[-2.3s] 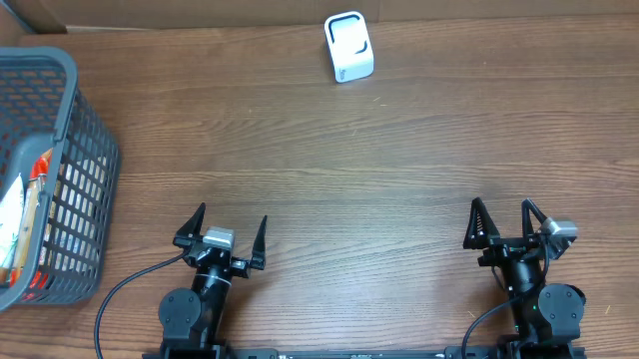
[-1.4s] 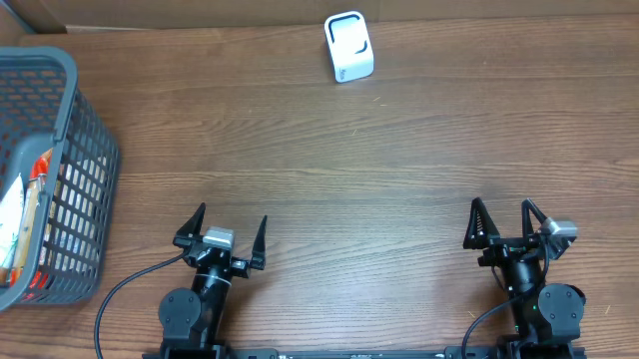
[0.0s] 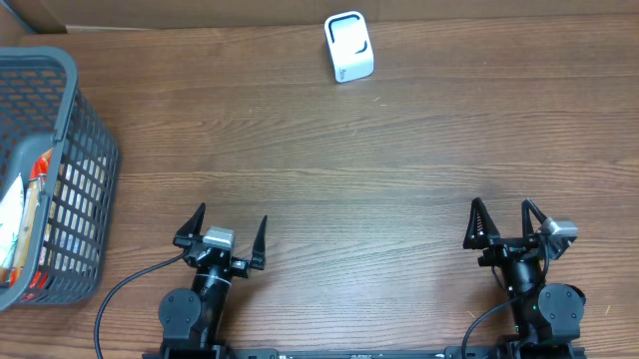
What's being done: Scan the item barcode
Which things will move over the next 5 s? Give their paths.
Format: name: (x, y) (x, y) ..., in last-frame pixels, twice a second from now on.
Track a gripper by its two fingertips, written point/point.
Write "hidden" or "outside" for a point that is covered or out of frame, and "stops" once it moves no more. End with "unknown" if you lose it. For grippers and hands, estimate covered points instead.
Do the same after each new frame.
robot's left gripper: (205, 207)/(258, 218) (205, 207)/(258, 218) (205, 207)/(258, 218) (205, 207)/(258, 218) (205, 207)/(258, 218) (205, 207)/(258, 218) (204, 206)/(258, 216) (175, 195)/(237, 200) (123, 146)/(199, 152) (123, 57)/(203, 71) outside

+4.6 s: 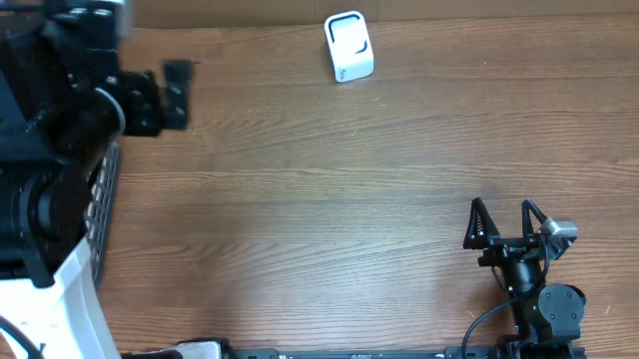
spaghetti pack with orange ends: hidden (31, 221) (31, 221) (31, 221) (31, 221) (31, 220) (31, 214) (31, 208) (89, 183) (162, 154) (235, 126)
cream plastic pouch: hidden (70, 202) (70, 202) (70, 202) (70, 202) (70, 202) (69, 197) (68, 192) (66, 189) (63, 186) (60, 183)
robot's left gripper: (99, 64)/(180, 64) outside outside outside/(27, 183) (4, 219)/(50, 191) (16, 219)/(60, 200) (21, 215)/(51, 203) (37, 207)/(39, 206) outside (93, 27)/(95, 27) (235, 109)/(237, 109)

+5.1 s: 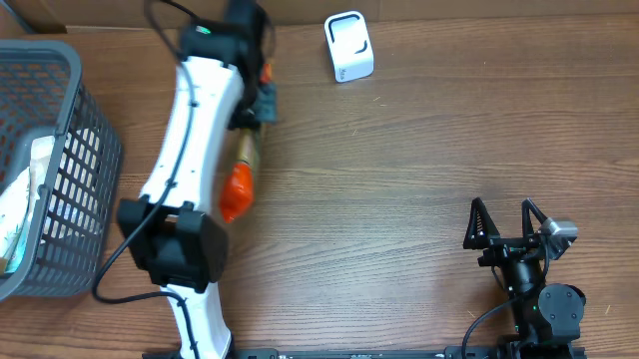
spaghetti pack with orange ends: (250, 142) (285, 187) (289, 192) stops
cream plastic pouch: (60, 183) (60, 183) (60, 183) hidden (60, 183) (60, 183) (61, 183) (64, 179) (68, 176) (56, 157) (26, 94)
robot's left gripper: (248, 124)/(250, 124) (274, 161)/(288, 161) (249, 117)/(299, 112) outside/(54, 79) outside outside/(48, 150) (18, 183)/(69, 166) (49, 190)/(95, 177) (73, 185)/(94, 178) (65, 171)/(68, 169) outside

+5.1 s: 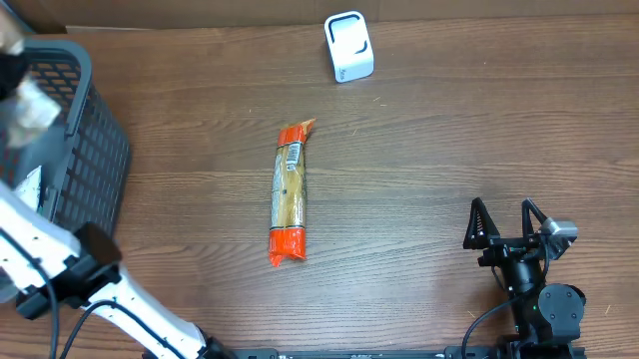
spaghetti pack with orange ends: (289, 192) (289, 192) (303, 196) (320, 201) (327, 202) stops
cream plastic pouch: (20, 82) (201, 95) (259, 119) (287, 147) (298, 158) stops
white tube with gold cap: (19, 220) (19, 220) (19, 220) (19, 220) (19, 220) (19, 220) (19, 220) (19, 220) (19, 220) (21, 219) (33, 207)
robot's left gripper: (10, 70)/(13, 68) (224, 83)/(227, 82) (255, 159)/(258, 159) (281, 171)/(324, 164) (220, 69)/(276, 61) outside/(8, 104) outside/(9, 153) (6, 209)/(51, 180) outside/(35, 183) (13, 227)/(40, 217) (46, 215)/(47, 215)

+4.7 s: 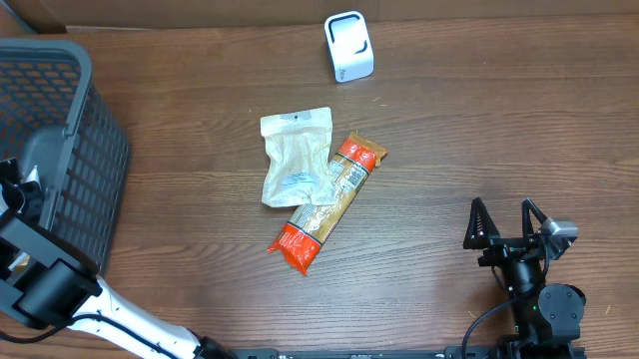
white tube with gold cap: (23, 217) (39, 199) (2, 115) (185, 96) (220, 133) (255, 171) (269, 185) stops
robot's left gripper: (26, 222)/(32, 220) (55, 203)/(55, 203) outside (180, 97)/(180, 97) (265, 169)/(265, 168) (238, 177)/(284, 165) (34, 103)/(95, 65) outside outside/(34, 199) (5, 243)/(53, 219) (1, 258)/(46, 228)

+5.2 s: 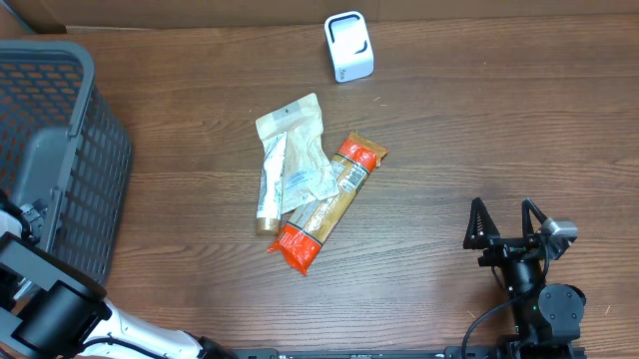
teal wipes packet: hidden hidden hidden (66, 153) (210, 107) (380, 153) (420, 200) (436, 219) stops
robot's left gripper: (1, 258)/(45, 228) (21, 242)/(22, 241) (39, 221)/(39, 221) outside (177, 69)/(177, 68) (379, 149)/(380, 149) (415, 182)/(446, 183) (336, 78)/(384, 89) (169, 125)/(236, 122) (108, 150)/(173, 131) (109, 150)/(173, 130)
robot's right gripper: (475, 201)/(524, 202) (475, 201)/(524, 202) (475, 201)/(524, 202) (475, 201)/(524, 202) (475, 201)/(524, 202) (475, 201)/(524, 202) (475, 201)/(524, 202) (475, 201)/(524, 202) (475, 201)/(524, 202) (459, 210)/(504, 209) (452, 186)/(496, 186)

